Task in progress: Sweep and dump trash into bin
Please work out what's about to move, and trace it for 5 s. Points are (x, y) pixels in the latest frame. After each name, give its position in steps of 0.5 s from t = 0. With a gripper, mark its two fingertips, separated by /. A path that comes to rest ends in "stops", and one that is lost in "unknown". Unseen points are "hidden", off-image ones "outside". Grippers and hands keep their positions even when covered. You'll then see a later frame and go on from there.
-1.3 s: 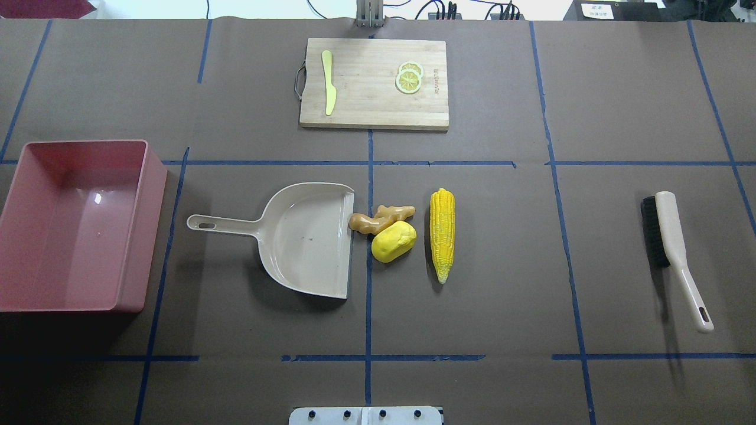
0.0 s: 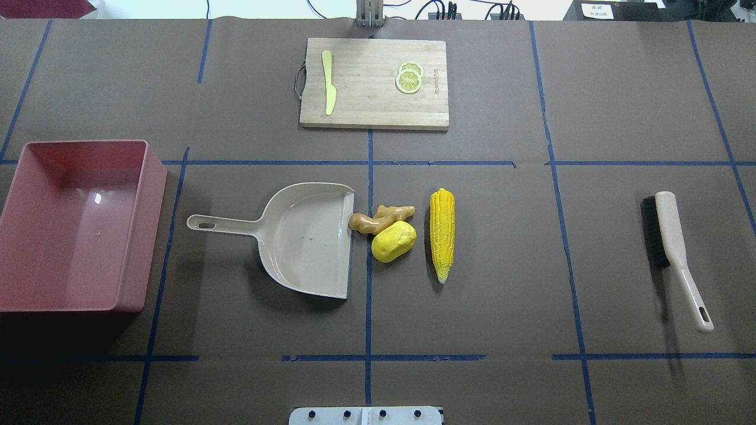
robot's left gripper: outside outside outside (3, 113)/(34, 148) (99, 134)/(117, 176) (144, 145)/(149, 192) (192, 159)/(193, 208) (217, 171)/(214, 219) (222, 175)/(217, 223) stops
robot's right gripper: outside outside outside outside outside outside outside (730, 168)/outside (698, 211)/(743, 220) (660, 267)/(708, 274) (659, 288)/(706, 294)

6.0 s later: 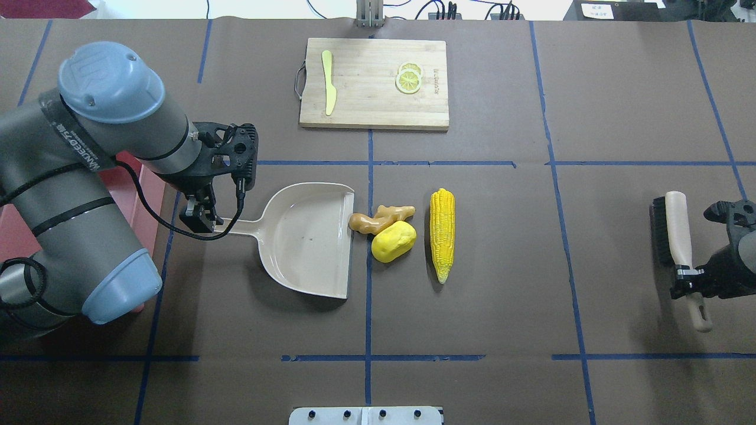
beige dustpan: (291, 237) (291, 237) (291, 237) (291, 237) (291, 237) (291, 237) (291, 231) (288, 222) (282, 210) (288, 220) (294, 229)
beige hand brush with black bristles: (679, 251) (670, 243) (643, 226) (622, 211) (613, 204) (601, 195) (581, 206) (563, 217) (549, 228) (528, 237) (506, 246)
robot's left gripper: (223, 174)/(218, 223) (221, 179)/(215, 227) (230, 203)/(223, 249) (233, 212)/(226, 256) (238, 210)/(232, 252) (236, 213)/(230, 253) (233, 227)/(231, 243) (230, 212)/(228, 227) (221, 201)/(220, 216) (228, 208)/(227, 223) (234, 220)/(232, 235)
robot's right gripper: (673, 293)/(687, 295) (665, 286)/(679, 289) (634, 269)/(648, 272) (613, 255)/(627, 257) (601, 246)/(615, 248) (591, 239)/(605, 242) (574, 239)/(588, 241) (556, 265)/(570, 266) (545, 271)/(559, 272) (533, 280)/(547, 281) (522, 294)/(536, 294)

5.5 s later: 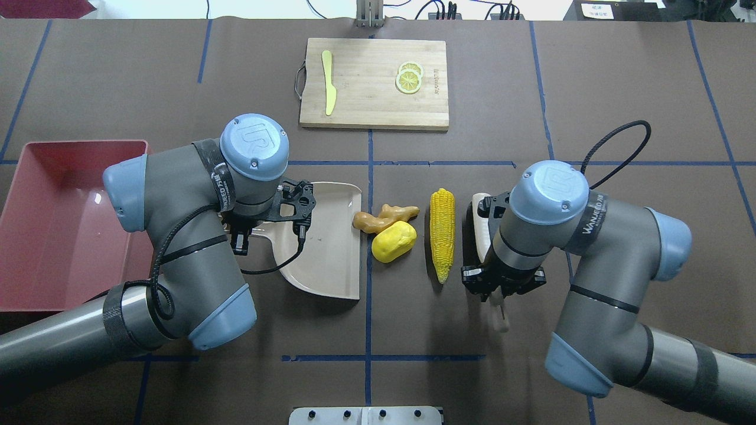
beige dustpan: (300, 237) (311, 238) (330, 234) (349, 233) (357, 232) (360, 225) (344, 202) (279, 163) (165, 121) (97, 112) (58, 124)
beige hand brush with black bristles: (487, 254) (452, 256) (427, 258) (409, 257) (410, 240) (436, 201) (475, 162) (516, 138) (561, 115) (596, 110) (623, 115)
yellow corn cob: (442, 234) (428, 234) (406, 234) (387, 232) (382, 229) (386, 218) (372, 194) (309, 152) (196, 110) (121, 102) (72, 117)
brown ginger root: (385, 218) (385, 217) (370, 217) (358, 217) (353, 219) (357, 213) (341, 192) (279, 155) (167, 121) hidden hidden
yellow lumpy potato: (393, 241) (393, 244) (379, 254) (364, 260) (362, 260) (367, 254) (353, 232) (293, 197) (184, 162) hidden hidden
robot's left gripper: (240, 227)/(238, 242) (250, 225)/(249, 240) (269, 221)/(268, 236) (284, 223)/(283, 238) (293, 225)/(292, 240) (299, 230)/(298, 245) (291, 215)/(291, 229) (233, 182)/(234, 198) (122, 160)/(125, 177) outside outside
robot's right gripper: (486, 298)/(499, 298) (446, 302)/(460, 302) (422, 302)/(436, 303) (400, 304)/(414, 304) (400, 289)/(414, 289) (419, 252)/(433, 254) (459, 207)/(474, 211) (497, 180)/(512, 185) (541, 158)/(556, 164) (583, 153)/(598, 158) (623, 160)/(637, 163)

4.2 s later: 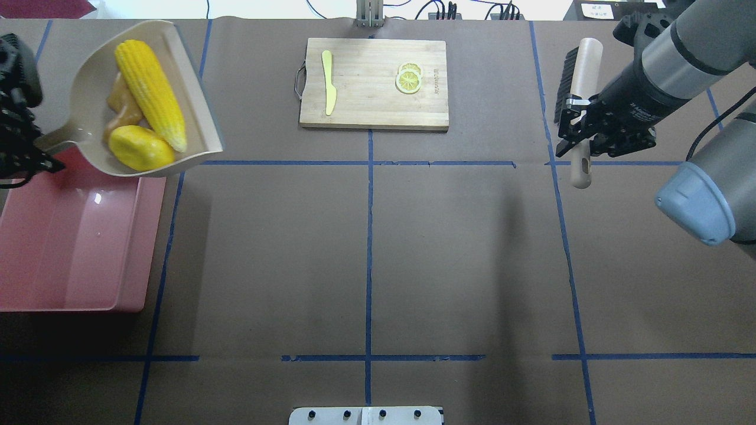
beige dustpan: (121, 105) (81, 117) (42, 129) (3, 141) (0, 158) (0, 182) (0, 191) (0, 190) (0, 187) stops
beige hand brush with black bristles: (579, 106) (606, 112) (634, 117) (662, 122) (675, 135) (692, 160) (701, 181) (685, 200) (686, 223) (702, 242) (697, 240)
yellow corn cob: (151, 93) (102, 108) (53, 122) (4, 137) (2, 157) (43, 192) (123, 241) (126, 237) stops
brown ginger root: (123, 107) hidden hidden hidden hidden hidden (98, 233) (91, 231) stops
yellow lumpy potato: (141, 149) hidden hidden hidden hidden (17, 233) (82, 259) (98, 280) (108, 292) stops
robot's left gripper: (65, 154)/(69, 171) outside outside outside outside outside outside outside outside outside outside
robot's right gripper: (557, 154)/(572, 159) (601, 155)/(616, 159) (633, 165)/(648, 167) (653, 172)/(668, 174) (666, 185)/(681, 186) (689, 209)/(704, 210) (699, 226)/(714, 228) (682, 245)/(697, 246) (690, 269)/(704, 269) (711, 288)/(726, 288) (705, 283)/(719, 283)

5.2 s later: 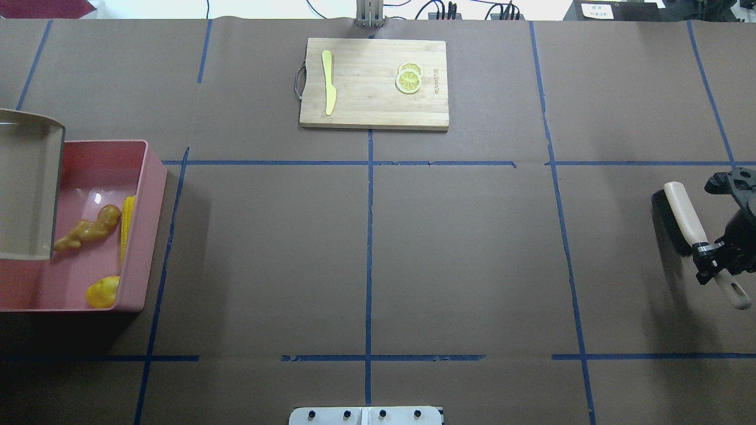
beige dustpan: (0, 182) (0, 183) (0, 182) (27, 171) (92, 153) (172, 148) (242, 190) (269, 212) (282, 219) (288, 223) (289, 229)
beige hand brush with black bristles: (693, 237) (689, 238) (680, 240) stops
robot's left gripper: outside outside outside outside outside (107, 151)/(107, 170) (168, 176)/(165, 193) (207, 202)/(203, 217) (215, 211)/(213, 226) (226, 216)/(224, 231) (228, 221)/(226, 235)
robot's right gripper: (701, 280)/(715, 280) (698, 280)/(712, 279) (690, 279)/(722, 278) (681, 263)/(729, 262) (700, 214)/(750, 216) (712, 188)/outside (717, 177)/outside stops

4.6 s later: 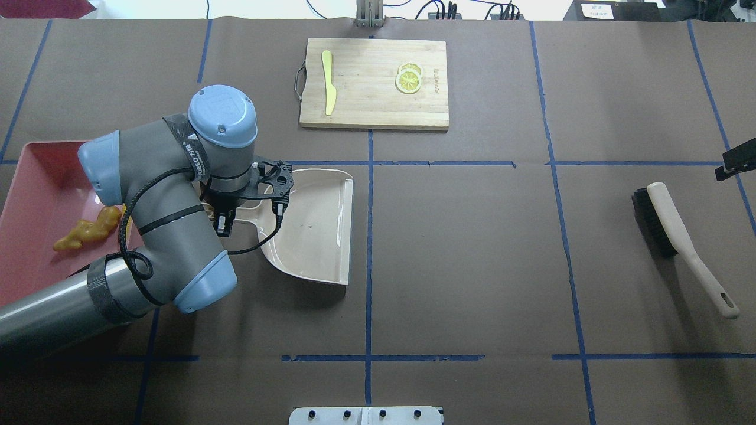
robot's left gripper: (227, 216)/(225, 231) (229, 223)/(226, 238) (233, 220)/(228, 251) (233, 206)/(229, 247) (199, 163)/(206, 211) (90, 116)/(111, 164) outside outside outside outside outside
robot's right gripper: (717, 175)/outside (717, 176)/outside (717, 176)/outside (717, 176)/outside (716, 174)/outside (715, 168)/outside (729, 153)/outside outside outside outside outside

